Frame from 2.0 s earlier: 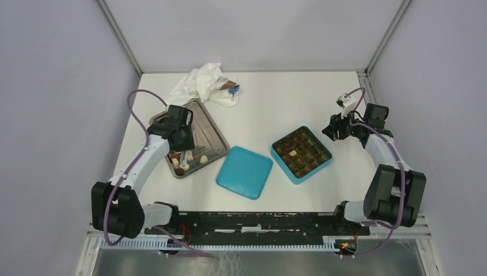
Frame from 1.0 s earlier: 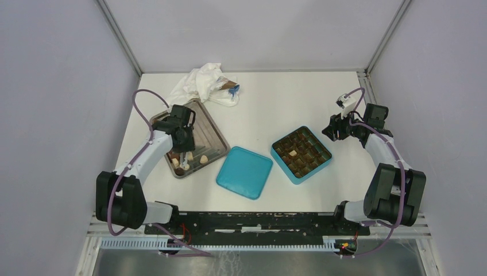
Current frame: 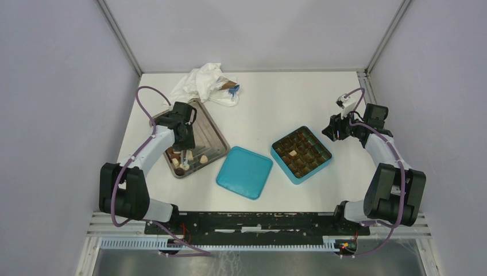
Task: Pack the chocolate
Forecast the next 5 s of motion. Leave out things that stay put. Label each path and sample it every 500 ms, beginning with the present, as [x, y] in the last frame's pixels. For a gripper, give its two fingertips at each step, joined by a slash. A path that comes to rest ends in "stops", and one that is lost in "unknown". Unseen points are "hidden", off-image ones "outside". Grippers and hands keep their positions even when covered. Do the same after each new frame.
metal tongs: [185, 142] [186, 141] [187, 140] [188, 140] [189, 140] [190, 140] [200, 141] [228, 144] [249, 151] [262, 160] [270, 168]
robot's left gripper: [182, 150]/[190, 149] [184, 150]/[191, 148] [186, 150]/[193, 149] [186, 151]/[194, 150] [185, 152]/[194, 151] [186, 151]/[194, 150] [190, 146]/[198, 145] [229, 148]/[236, 149] [249, 155]/[255, 157] [260, 165]/[265, 169] [267, 169]/[273, 174]
robot's right gripper: [323, 131]/[330, 126] [323, 131]/[330, 126] [323, 131]/[330, 126] [323, 131]/[330, 126] [323, 131]/[330, 126] [323, 131]/[330, 126] [318, 132]/[324, 126] [313, 137]/[319, 131] [312, 139]/[315, 136] [314, 133]/[314, 133] [319, 123]/[319, 123]

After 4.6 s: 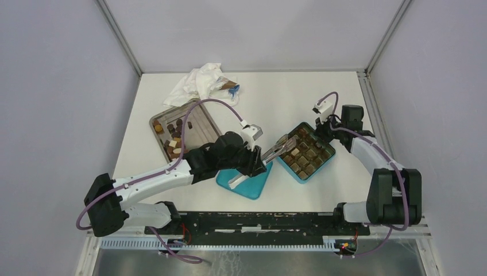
metal tongs: [264, 162] [271, 169] [279, 167] [282, 167] [285, 168] [285, 168] [285, 168] [284, 168] [278, 165] [257, 165] [250, 160]
white chocolate piece: hidden [300, 149] [305, 146] [307, 148] [307, 152] [307, 152] [307, 152] [306, 157] [305, 158] [306, 157] [311, 153]
robot's left gripper: [260, 166]/[266, 169] [268, 170]/[274, 175] [278, 165]/[284, 170] [279, 168]/[285, 173] [281, 169]/[287, 174] [282, 169]/[288, 174] [281, 169]/[287, 174] [281, 168]/[288, 174] [276, 166]/[284, 171] [254, 166]/[262, 170] [247, 164]/[255, 168]
robot's right gripper: [315, 132]/[315, 132] [319, 123]/[319, 123] [312, 134]/[312, 134] [309, 137]/[311, 136] [310, 135]/[317, 131] [312, 134]/[319, 130] [312, 135]/[319, 130] [312, 135]/[319, 130] [311, 135]/[317, 131] [309, 137]/[312, 134] [317, 132]/[318, 131]

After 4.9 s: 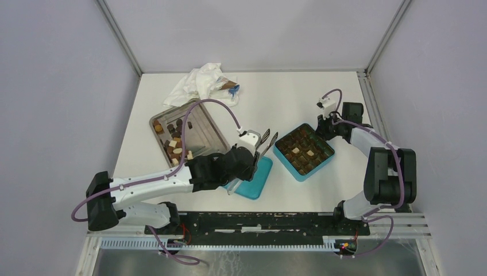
metal tongs: [253, 162] [227, 150] [193, 141] [186, 137] [187, 134] [189, 132] [194, 135] [200, 138] [209, 143] [241, 156] [260, 166]
blue chocolate box: [304, 152] [305, 151] [305, 151] [305, 151] [305, 151] [305, 151] [305, 151] [305, 151] [305, 151] [307, 150] [312, 145]
white chocolate piece: [310, 153] [311, 152] [311, 152] [311, 152] [311, 152] [311, 152] [311, 152] [311, 152] [311, 152] [314, 150] [319, 147]
dark chocolate piece: [189, 125] [189, 125] hidden hidden hidden hidden hidden hidden [227, 118] [266, 133] [287, 145]
robot's left gripper: [249, 164]/[256, 167] [224, 153]/[233, 154] [187, 145]/[195, 144] [184, 140]/[192, 139] [182, 140]/[190, 140] [183, 140]/[189, 139] [183, 139]/[188, 139] [193, 145]/[199, 144] [210, 147]/[215, 147] [241, 161]/[245, 162] [259, 171]/[263, 175]
robot's right gripper: [316, 132]/[316, 132] [315, 123]/[324, 116] [308, 128]/[316, 121] [308, 130]/[315, 123] [308, 131]/[315, 124] [308, 131]/[315, 125] [308, 132]/[316, 125] [313, 135]/[322, 128] [317, 134]/[322, 130] [319, 132]/[319, 132] [324, 124]/[324, 124]

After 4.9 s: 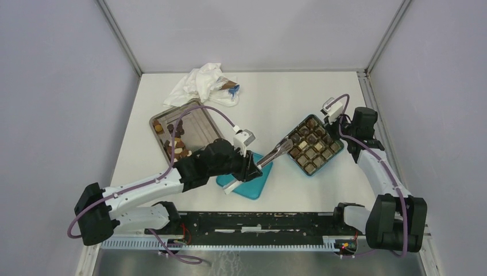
metal tongs: [259, 165] [270, 167] [281, 169] [283, 170] [285, 171] [285, 170] [284, 170] [245, 150] [197, 135] [180, 135] [178, 134]
blue chocolate box: [313, 145] [310, 149] [308, 153] stops
white chocolate piece: [319, 146] [316, 150] [314, 154] stops
dark chocolate piece: [286, 145] [297, 146] [307, 148] [307, 151] hidden hidden hidden hidden hidden hidden hidden
robot's left gripper: [258, 170]/[262, 173] [270, 176]/[274, 180] [279, 171]/[283, 175] [279, 173]/[284, 177] [280, 175]/[285, 179] [280, 175]/[285, 179] [280, 173]/[285, 178] [252, 155]/[257, 157] [187, 138]/[193, 137] [179, 146]/[185, 144] [175, 144]/[182, 142]
robot's right gripper: [324, 124]/[324, 124] [320, 126]/[320, 126] [318, 132]/[318, 132] [314, 136]/[319, 131] [315, 136]/[323, 129] [315, 135]/[324, 129] [315, 134]/[324, 127] [315, 132]/[324, 123] [313, 131]/[322, 122] stops

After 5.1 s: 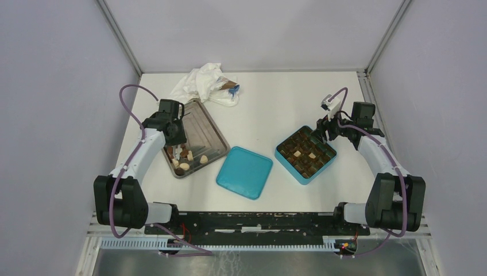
metal tongs: [178, 133] [178, 133] [178, 134] [178, 135] [179, 136] [189, 143] [224, 145] [244, 153] [257, 161] [268, 170] [273, 173]
blue chocolate box: [306, 155] [306, 155] [306, 155] [306, 155] [306, 155] [306, 155] [306, 155] [307, 155] [313, 144] stops
white chocolate piece: [312, 156] [312, 156] [312, 156] [312, 156] [312, 156] [312, 156] [312, 156] [314, 156] [320, 144] stops
robot's left gripper: [175, 144]/[182, 142] [174, 145]/[182, 143] [174, 147]/[182, 145] [175, 148]/[182, 146] [177, 145]/[184, 143] [191, 144]/[198, 142] [224, 147]/[230, 148] [243, 156]/[249, 158] [256, 166]/[261, 169] [264, 174]/[269, 179] [269, 174]/[275, 179]
robot's right gripper: [311, 133]/[320, 124] [311, 133]/[319, 124] [311, 133]/[319, 125] [311, 133]/[319, 125] [310, 135]/[319, 126] [313, 137]/[322, 127] [316, 137]/[322, 131] [316, 135]/[316, 135] [324, 120]/[324, 120] stops

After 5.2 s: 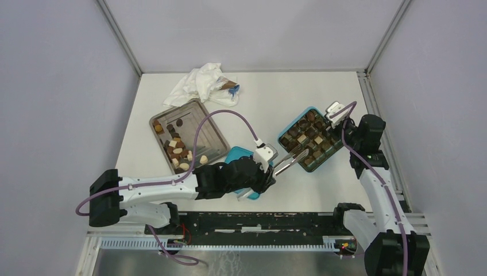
metal tongs: [273, 174] [275, 170] [272, 175] [273, 176] [275, 176] [276, 176] [276, 174] [246, 153] [199, 133] [180, 131] [178, 128]
blue chocolate box: [310, 140] [306, 150] [304, 154] stops
white chocolate piece: [318, 140] [312, 152] stops
robot's left gripper: [270, 175]/[275, 180] [270, 171]/[276, 177] [267, 177]/[273, 182] [271, 177]/[277, 182] [271, 178]/[277, 183] [270, 177]/[277, 182] [271, 176]/[278, 182] [253, 157]/[259, 160] [189, 136]/[196, 135] [175, 139]/[182, 138] [175, 139]/[183, 137]
robot's right gripper: [325, 118]/[325, 118] [317, 131]/[317, 131] [315, 134]/[317, 132] [314, 133]/[320, 129] [314, 133]/[321, 129] [314, 133]/[321, 129] [314, 133]/[320, 129] [315, 131]/[323, 125] stops

